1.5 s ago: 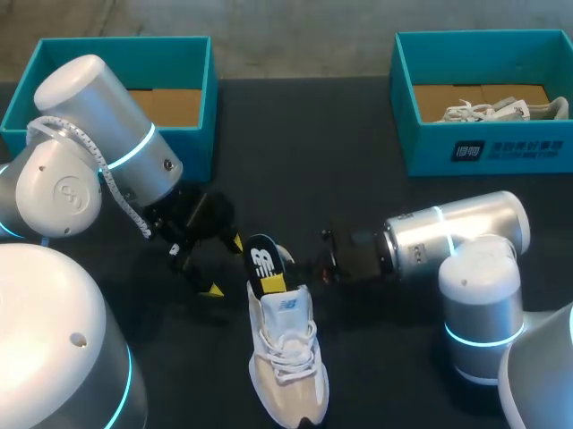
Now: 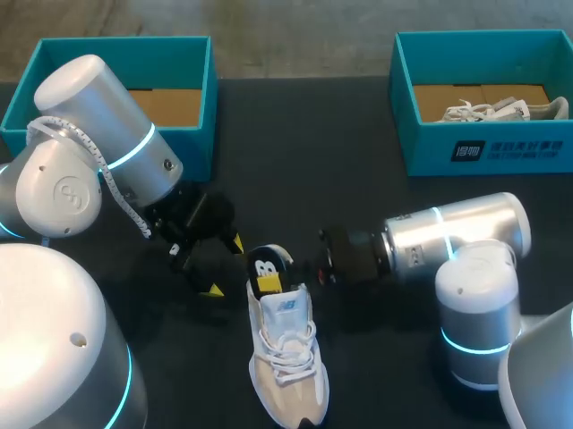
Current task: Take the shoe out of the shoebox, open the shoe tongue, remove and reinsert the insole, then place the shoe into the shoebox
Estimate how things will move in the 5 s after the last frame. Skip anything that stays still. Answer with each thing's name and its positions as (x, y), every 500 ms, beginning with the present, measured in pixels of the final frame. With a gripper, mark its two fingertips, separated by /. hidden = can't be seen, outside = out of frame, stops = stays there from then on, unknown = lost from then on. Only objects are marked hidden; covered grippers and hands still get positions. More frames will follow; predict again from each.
black insole with white logo: (281, 324) (282, 327) (283, 330) (284, 332) (286, 337) stops
robot's right gripper: (259, 286)/(261, 280) (259, 288)/(260, 287) (261, 297)/(263, 294) (258, 285)/(260, 280) (263, 294)/(264, 294) (255, 290)/(261, 281) (248, 276)/(262, 259) (259, 276)/(277, 260) (269, 270)/(289, 252) (270, 274)/(296, 259) (279, 261)/(312, 251)

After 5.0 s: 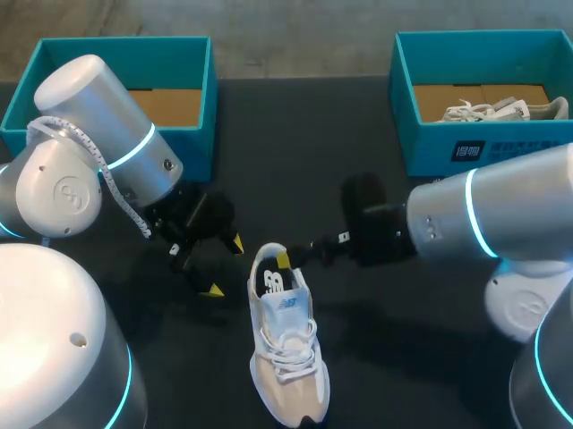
robot's left gripper: (237, 255)/(220, 294) (237, 255)/(220, 294) (218, 246)/(201, 283) (184, 231)/(165, 268) (165, 215)/(144, 250) (166, 214)/(145, 250) (166, 214)/(145, 250) (167, 215)/(143, 251) stops
robot's right gripper: (279, 261)/(312, 251) (281, 257)/(319, 245) (278, 260)/(317, 247) (266, 259)/(295, 251) (260, 264)/(276, 259) (287, 260)/(287, 260) (276, 270)/(276, 270) (268, 272)/(268, 272) (267, 272)/(267, 272) (260, 273)/(260, 273) (257, 276)/(257, 276)

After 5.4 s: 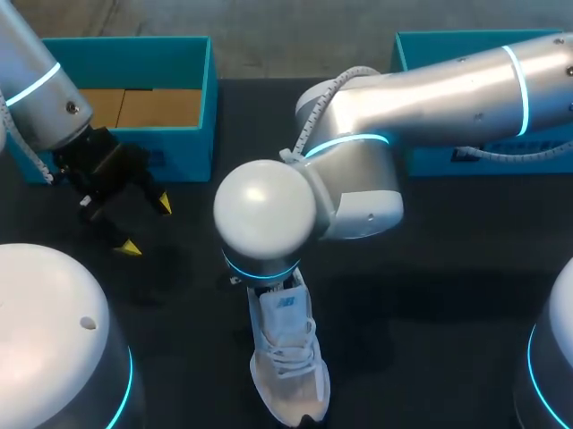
robot's right gripper: (259, 277)/(259, 277) (264, 276)/(264, 276) (266, 279)/(266, 279) (272, 275)/(272, 275) (270, 287)/(270, 287) (271, 291)/(271, 291) (270, 297)/(270, 297) (272, 289)/(272, 289) (275, 297)/(286, 295) (262, 306)/(304, 297) (261, 315)/(312, 304)

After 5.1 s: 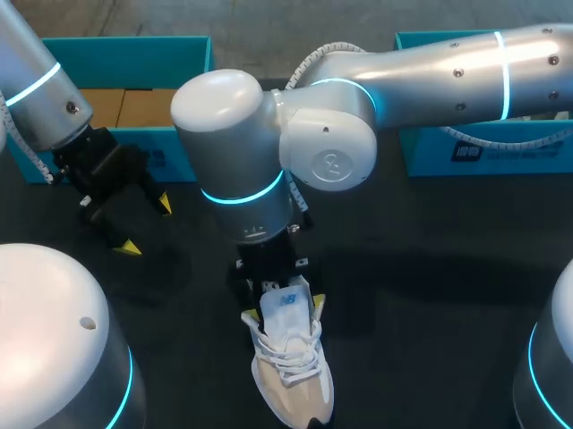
robot's right gripper: (261, 316)/(312, 305) (260, 317)/(312, 305) (260, 317)/(313, 303) (259, 339)/(314, 324) (281, 337)/(294, 333) (280, 326)/(290, 323) (277, 317)/(285, 315) (271, 313)/(283, 309) (271, 308)/(287, 303) (244, 295)/(286, 260) (245, 295)/(270, 250)

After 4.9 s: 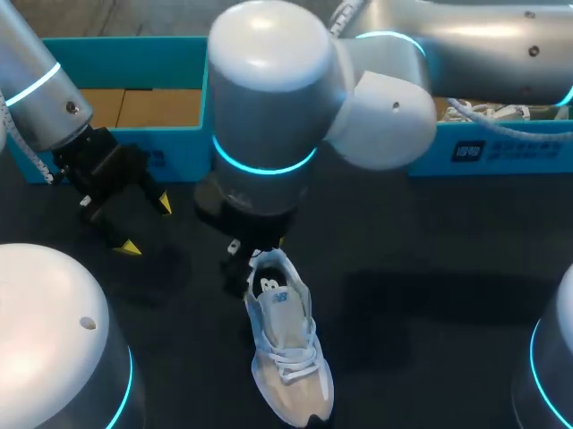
white sneaker: (288, 338) (288, 338) (288, 338) (288, 338) (288, 338) (288, 338) (288, 337) (284, 337) (280, 324) (295, 289) (305, 265)
black insole with white logo: (287, 339) (287, 339) (287, 339) (287, 339) (287, 339) (287, 339) (287, 338) (283, 338) (280, 324) (295, 290) (305, 266)
robot's right gripper: (241, 295)/(270, 250) (252, 287)/(258, 240) (243, 285)/(246, 236) (259, 272)/(252, 225) (263, 270)/(254, 227) (267, 274)/(257, 232) (267, 277)/(257, 238) (263, 271)/(260, 258) (269, 260)/(268, 253) (285, 202)/(283, 195) (288, 198)/(287, 191)

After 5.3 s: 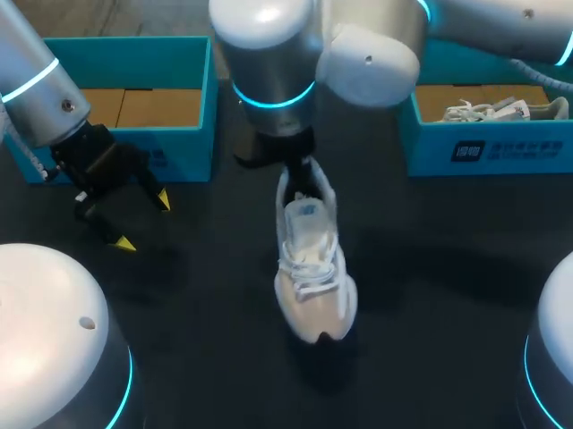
white sneaker: (312, 251) (356, 212) (379, 176) (392, 160) (432, 93) (454, 60) (458, 49) (461, 41) (470, 29) (476, 23) (475, 24)
black insole with white logo: (312, 253) (355, 214) (378, 179) (391, 164) hidden hidden hidden hidden hidden hidden hidden
robot's left gripper: (163, 211)/(133, 247) (151, 197)/(124, 234) (138, 179)/(126, 215) (131, 176)/(127, 210) (93, 151)/(110, 173) (72, 144)/(106, 150) (55, 136)/(99, 131) (49, 122)/(95, 120) stops
robot's right gripper: (303, 175)/(301, 167) (345, 138)/(343, 131) (379, 94)/(377, 87) (388, 88)/(386, 81) (423, 25)/(420, 18) (438, 7)/(435, 0) (448, 1)/outside outside outside outside outside

